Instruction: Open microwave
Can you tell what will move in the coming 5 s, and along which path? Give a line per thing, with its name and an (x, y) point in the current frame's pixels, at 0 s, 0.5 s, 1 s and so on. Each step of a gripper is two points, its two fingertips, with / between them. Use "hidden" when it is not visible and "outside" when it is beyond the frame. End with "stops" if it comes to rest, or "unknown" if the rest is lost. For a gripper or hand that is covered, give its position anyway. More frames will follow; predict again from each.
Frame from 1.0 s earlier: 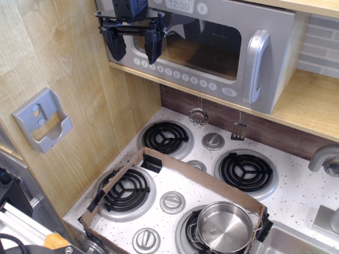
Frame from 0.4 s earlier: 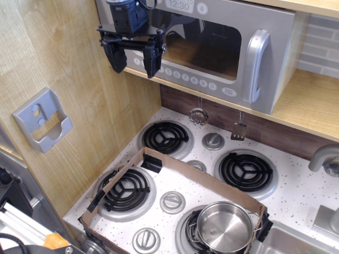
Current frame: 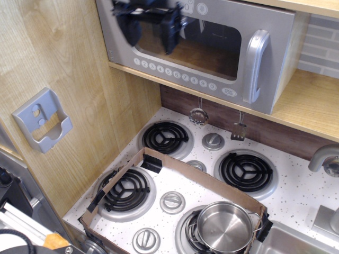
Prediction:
grey microwave door: (193, 43) (193, 43) (193, 43) (193, 43) (193, 43) (193, 43) (193, 43) (189, 49) (185, 54) stops
black robot gripper: (132, 46)/(168, 53) (172, 42)/(213, 50) (207, 47)/(251, 57) (222, 58)/(266, 68) (227, 63)/(267, 75) (234, 61)/(267, 71) (240, 64)/(260, 69) (229, 75)/(251, 79) (212, 85)/(243, 89) (208, 115)/(260, 117) (264, 123)/(323, 133)

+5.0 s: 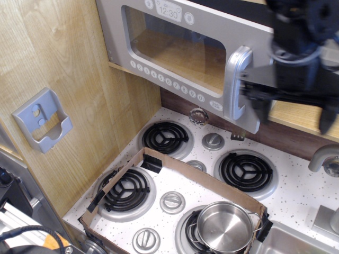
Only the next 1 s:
black robot gripper: (264, 123)/(323, 133) outside (326, 88)/(338, 102)

